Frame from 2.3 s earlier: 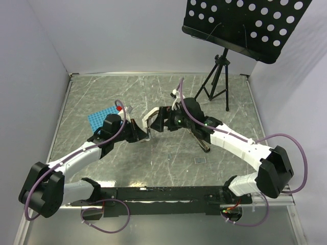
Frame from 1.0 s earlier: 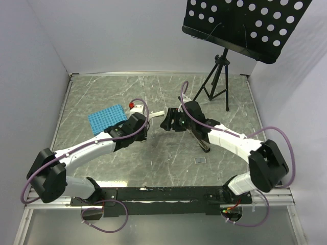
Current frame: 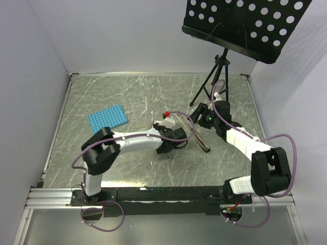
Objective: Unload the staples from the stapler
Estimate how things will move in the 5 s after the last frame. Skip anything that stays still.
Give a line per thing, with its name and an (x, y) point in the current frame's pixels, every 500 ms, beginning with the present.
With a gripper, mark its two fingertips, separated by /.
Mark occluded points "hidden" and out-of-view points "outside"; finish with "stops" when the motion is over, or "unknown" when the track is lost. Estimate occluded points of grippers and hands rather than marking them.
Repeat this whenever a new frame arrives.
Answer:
white stapler: (169, 126) (169, 125) (169, 123) (169, 122) (168, 123) (168, 122) (176, 119) (193, 120) (207, 120) stops
robot's left gripper: (147, 135)/(147, 135) (145, 138)/(145, 138) (155, 137)/(156, 137) (164, 136)/(164, 136) (164, 137)/(165, 137) (164, 136)/(164, 136) (160, 137)/(169, 138) (147, 122)/(162, 129) (132, 122)/(149, 129) (129, 121)/(147, 127) (127, 119)/(145, 125)
robot's right gripper: (188, 118)/(197, 121) (187, 120)/(196, 123) (175, 126)/(183, 126) (169, 122)/(178, 122) (163, 122)/(173, 122) (163, 123)/(165, 122) (175, 117)/(178, 116) (202, 118)/(205, 118) (205, 122)/(208, 122) (201, 123)/(210, 124) (199, 121)/(213, 123)

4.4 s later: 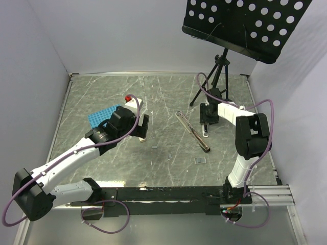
small grey staple tray: (200, 160) (200, 160) (200, 160) (200, 160) (200, 160) (199, 160) (194, 162) (186, 164) (182, 166) stops
robot's left gripper: (130, 121)/(147, 127) (127, 120)/(145, 125) (125, 119)/(143, 124) (118, 116)/(138, 120) (117, 116)/(136, 119) (116, 116)/(135, 119) (116, 116)/(135, 118) (116, 116)/(135, 118) (112, 115)/(132, 116) (100, 114)/(120, 113) (102, 115)/(122, 114)
robot's right gripper: (201, 123)/(210, 124) (200, 119)/(214, 121) (191, 149)/(207, 150) (192, 155)/(208, 156) (192, 159)/(208, 160) (189, 161)/(204, 160) (186, 164)/(199, 162) (178, 165)/(190, 164) (173, 164)/(186, 162) (168, 156)/(178, 153) (166, 155)/(174, 153)

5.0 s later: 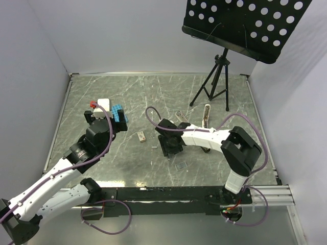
thin staple strip: (170, 156) (170, 156) hidden hidden hidden hidden hidden hidden hidden hidden (180, 166)
robot's right gripper: (166, 155)/(174, 153) (167, 156)/(171, 155) (168, 157)/(171, 156) (168, 155)/(170, 155) (181, 163)/(182, 162) (182, 164)/(184, 163) (182, 165)/(184, 164) (182, 165)/(184, 164) (182, 166)/(184, 165) (181, 166)/(185, 164) (166, 153)/(172, 151)

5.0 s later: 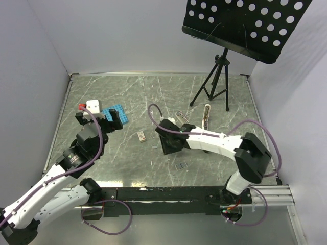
robot's right gripper: (165, 152)/(171, 151) (152, 148)/(162, 146) (150, 148)/(160, 145) (147, 150)/(157, 143) (147, 152)/(155, 145) (150, 153)/(156, 147) (152, 153)/(158, 147) (152, 150)/(156, 147) (153, 149)/(155, 147) (157, 150)/(158, 149) (180, 162)/(181, 161)

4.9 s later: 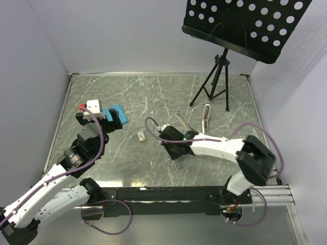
robot's right gripper: (172, 156)/(173, 155) (183, 165)/(185, 164) (183, 165)/(184, 165) (183, 166)/(184, 165) (182, 167)/(184, 166) (183, 167)/(184, 166) (183, 167)/(184, 166) (184, 167)/(185, 167) (184, 168)/(185, 167) (184, 168)/(186, 167) (184, 166)/(187, 165)

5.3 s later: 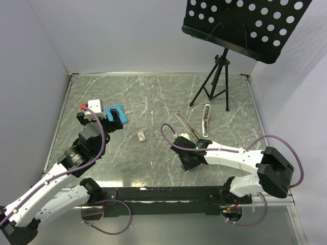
robot's left gripper: (96, 114)/(117, 111) (96, 114)/(117, 111) (96, 114)/(117, 111) (96, 114)/(117, 111) (96, 114)/(117, 111) (109, 115)/(128, 114) (128, 115)/(138, 115) (138, 122)/(143, 122) (138, 127)/(141, 126) (137, 131)/(139, 131) (136, 134)/(139, 134)
robot's right gripper: (186, 167)/(189, 166) (185, 168)/(190, 166) (187, 169)/(192, 168) (187, 170)/(192, 168) (187, 169)/(192, 167) (180, 165)/(190, 161) (175, 162)/(191, 157) (173, 163)/(188, 157) (173, 163)/(188, 157) (174, 164)/(189, 158) (174, 165)/(190, 161)

